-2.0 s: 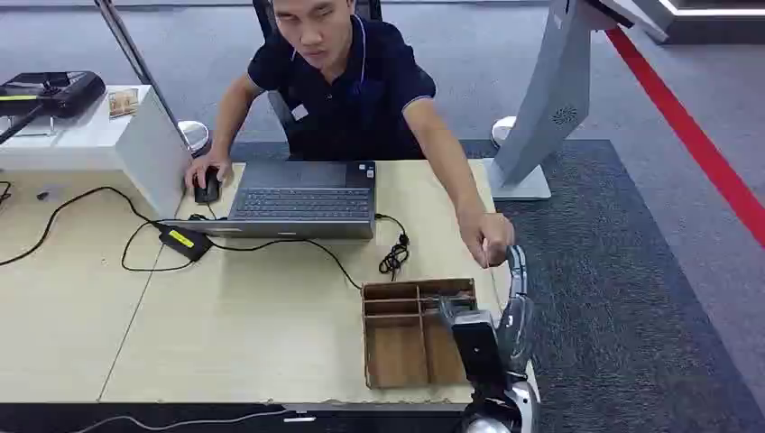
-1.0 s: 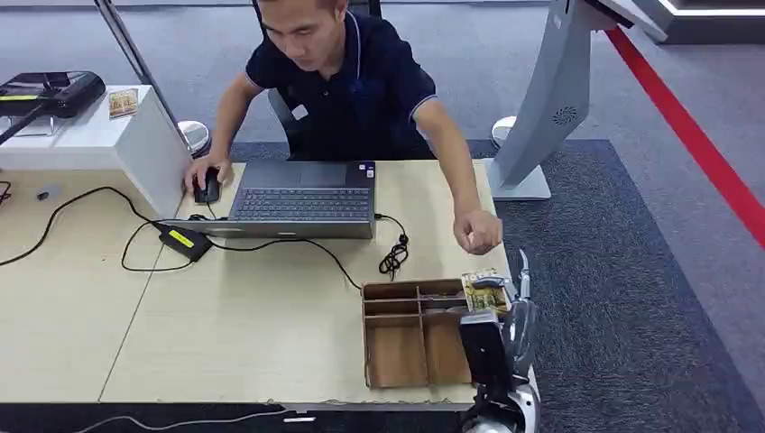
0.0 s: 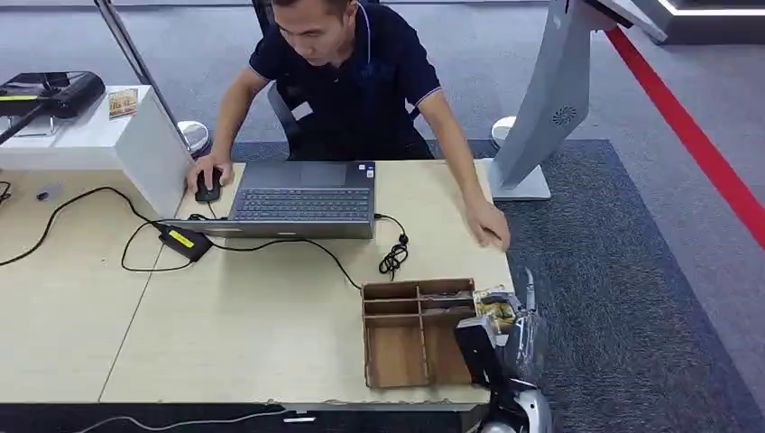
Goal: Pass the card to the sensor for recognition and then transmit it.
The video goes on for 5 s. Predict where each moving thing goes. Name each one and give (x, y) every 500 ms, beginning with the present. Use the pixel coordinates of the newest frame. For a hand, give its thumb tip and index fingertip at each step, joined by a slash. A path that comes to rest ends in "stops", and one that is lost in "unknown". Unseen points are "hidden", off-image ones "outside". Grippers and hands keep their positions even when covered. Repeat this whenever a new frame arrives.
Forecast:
yellow picture card: (495, 307) (506, 318) (517, 329) (528, 340) (530, 306) (514, 275) (486, 248) (458, 220) (459, 209) (461, 198) (461, 196)
human hand on the left: (224, 183)/(209, 189) (222, 179)/(204, 188) (220, 175)/(199, 187) stops
human hand on the right: (483, 244)/(502, 249) (481, 244)/(504, 250) (480, 245)/(505, 252) (478, 245)/(507, 254) (505, 247)/(529, 258) (504, 240)/(524, 249) (485, 228)/(500, 232) (466, 215)/(476, 215) (462, 210)/(469, 213) (459, 204)/(463, 211) (458, 203)/(461, 211)
five-fingered robot hand: (483, 310)/(482, 299) (494, 320)/(494, 308) (505, 331)/(506, 317) (516, 341)/(519, 327) (521, 309)/(520, 293) (507, 292)/(524, 268) (483, 284)/(530, 248) (458, 276)/(537, 227) (459, 288)/(532, 235) (461, 300)/(527, 244) (447, 315)/(485, 250)

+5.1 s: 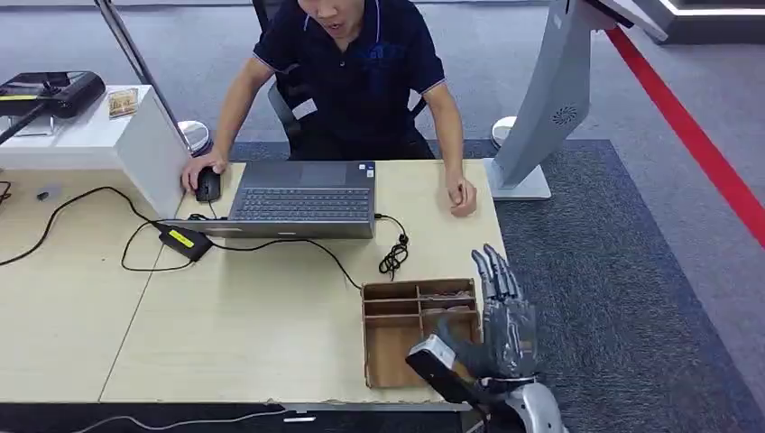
yellow picture card: (461, 196) (461, 196) (461, 196) (462, 196) (463, 196) (462, 190) (461, 183) (461, 187) (462, 203) (465, 211) (465, 210)
human hand on the right: (458, 203)/(461, 211) (458, 203)/(461, 211) (458, 203)/(461, 211) (458, 204)/(462, 211) (460, 204)/(465, 210) (458, 197)/(464, 202) (456, 191)/(463, 193) (456, 194)/(463, 198) (456, 211)/(463, 215) (460, 220)/(467, 223) (459, 217)/(466, 221)
five-fingered robot hand: (443, 318)/(475, 251) (423, 331)/(449, 260) (417, 328)/(445, 259) (419, 327)/(446, 261) (426, 325)/(452, 260) (432, 322)/(458, 257) (437, 319)/(465, 255) (444, 316)/(471, 252) stops

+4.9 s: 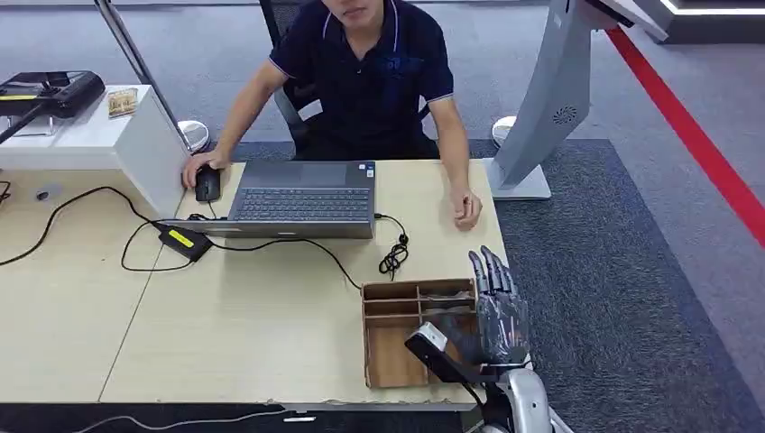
five-fingered robot hand: (446, 316)/(472, 252) (443, 315)/(467, 251) (436, 310)/(462, 249) (433, 309)/(459, 250) (434, 309)/(458, 252) (436, 309)/(457, 255) (439, 309)/(455, 258) (441, 307)/(452, 263) (440, 307)/(453, 261) (443, 306)/(449, 272) (445, 304)/(447, 281)

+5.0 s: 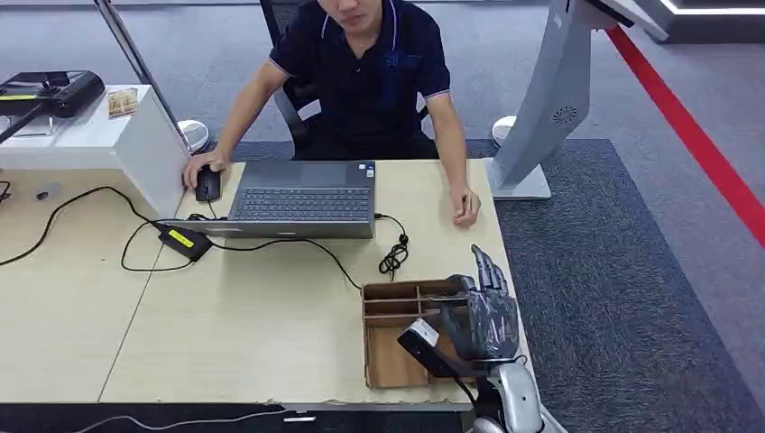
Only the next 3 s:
yellow picture card: (464, 207) (464, 207) (464, 207) (464, 207) (467, 204) (484, 190) (501, 177)
yellow picture card: (447, 295) (447, 295) (449, 294) (450, 293) (464, 289) (526, 274) (588, 259)
human hand on the right: (457, 215)/(465, 218) (457, 215)/(465, 218) (457, 215)/(465, 218) (457, 215)/(465, 218) (462, 212)/(470, 215) (486, 193)/(493, 203) (510, 174)/(517, 191)
five-fingered robot hand: (445, 304)/(447, 281) (445, 304)/(448, 276) (448, 303)/(450, 282) (452, 303)/(452, 287) (466, 302)/(466, 291) (526, 296)/(529, 285) (586, 290)/(593, 280)

